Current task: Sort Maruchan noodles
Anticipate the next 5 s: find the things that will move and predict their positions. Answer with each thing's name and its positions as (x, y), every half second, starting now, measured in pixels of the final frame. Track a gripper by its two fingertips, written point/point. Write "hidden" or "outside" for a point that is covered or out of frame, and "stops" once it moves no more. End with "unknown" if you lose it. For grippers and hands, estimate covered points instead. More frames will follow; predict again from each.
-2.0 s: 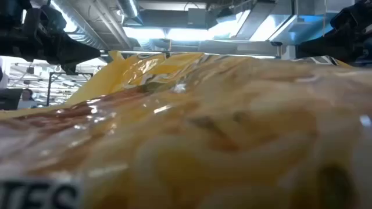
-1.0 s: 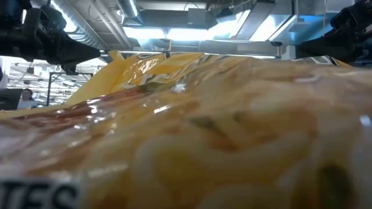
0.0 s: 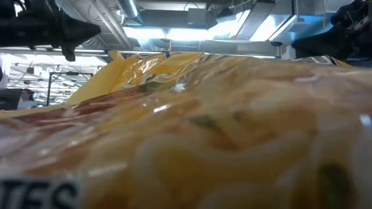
robot's left gripper: (101, 29)/(101, 28) (109, 25)/(109, 24) (141, 16)/(141, 15) (155, 18)/(154, 16) (159, 25)/(159, 24) (158, 24)/(158, 22) stops
robot's right gripper: (297, 39)/(296, 40) (297, 35)/(296, 36) (298, 30)/(297, 31) (301, 34)/(292, 44) (320, 43)/(307, 64) (364, 73)/(351, 94) outside/(360, 117) outside outside (341, 82)/(341, 82) (327, 91)/(325, 92)

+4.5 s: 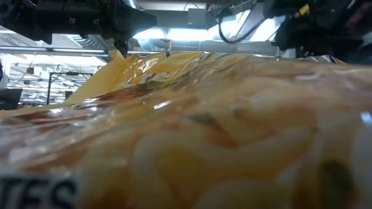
robot's right gripper: (341, 82)/(341, 82) (327, 91)/(325, 92) (333, 89)/(314, 98) (353, 115)/(328, 127) (353, 114)/(336, 127) (345, 120)/(344, 120) (303, 80)/(301, 81) (275, 60)/(274, 60) (272, 78)/(272, 78) (273, 97)/(272, 97) (276, 100)/(276, 100)

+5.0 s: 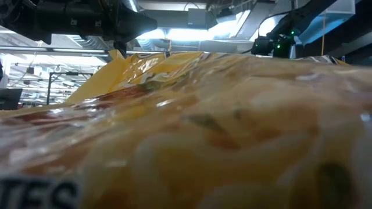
robot's left gripper: (158, 24)/(158, 23) (158, 24)/(158, 23) (158, 24)/(158, 23) (158, 24)/(158, 23) (158, 24)/(158, 23) (158, 23)/(158, 22) (158, 25)/(158, 23) (158, 27)/(158, 25) (159, 41)/(160, 35) (155, 76)/(159, 73) (158, 109)/(162, 107)
robot's right gripper: (276, 100)/(276, 100) (269, 103)/(269, 103) (266, 109)/(266, 109) (270, 113)/(270, 110) (275, 114)/(274, 110) (274, 112)/(274, 108) (275, 109)/(276, 106) (276, 100)/(278, 94) (241, 59)/(243, 62) (208, 72)/(213, 78) (200, 96)/(207, 104)

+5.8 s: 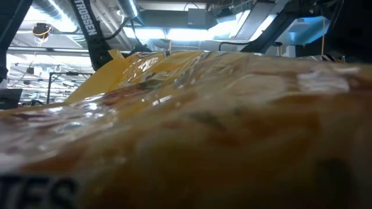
yellow noodle packet: (198, 131) (195, 132) (195, 132) (191, 129) stops
robot's left gripper: (169, 126)/(174, 125) (171, 123)/(175, 123) (165, 111)/(169, 110) (163, 129)/(167, 128) (169, 129)/(174, 128) (170, 127)/(174, 127) (171, 115)/(176, 115) (169, 99)/(173, 97) (171, 97)/(174, 96) (174, 94)/(176, 91) (174, 93)/(176, 91)
robot's right gripper: (192, 107)/(198, 115) (192, 106)/(196, 116) (199, 117)/(205, 124) (196, 115)/(201, 124) (195, 112)/(198, 122) (193, 115)/(194, 119) (196, 119)/(196, 119) (206, 97)/(206, 97) (233, 70)/(233, 70) (264, 69)/(264, 69) (281, 87)/(281, 87)

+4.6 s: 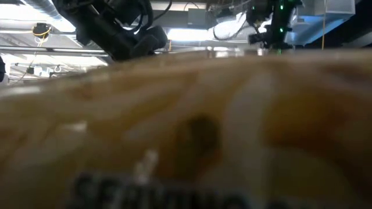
robot's right gripper: (268, 73)/(268, 73) (280, 90)/(280, 90) (274, 99)/(274, 99) (278, 102)/(277, 100) (279, 103)/(277, 99) (279, 104)/(277, 100) (281, 102)/(279, 97) (282, 102)/(280, 95) (287, 98)/(286, 96) (295, 116)/(295, 116) (294, 120)/(294, 120)

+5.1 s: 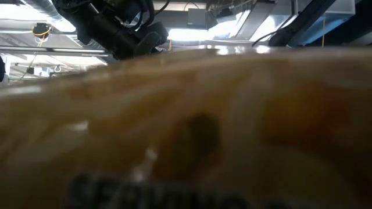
robot's left gripper: (177, 89)/(180, 86) (177, 89)/(180, 86) (179, 86)/(182, 84) (180, 83)/(181, 80) (194, 54)/(195, 49) (196, 46)/(198, 39) (188, 17)/(185, 4) (177, 5)/outside (182, 12)/outside outside outside
robot's right gripper: (293, 120)/(293, 120) (288, 121)/(288, 120) (288, 108)/(288, 104) (279, 75)/(280, 74) (270, 51)/(267, 55) (262, 42)/(255, 50) (260, 53)/(251, 61) (250, 51)/(243, 60) (253, 44)/(240, 62) (255, 40)/(240, 61) (256, 42)/(241, 62)

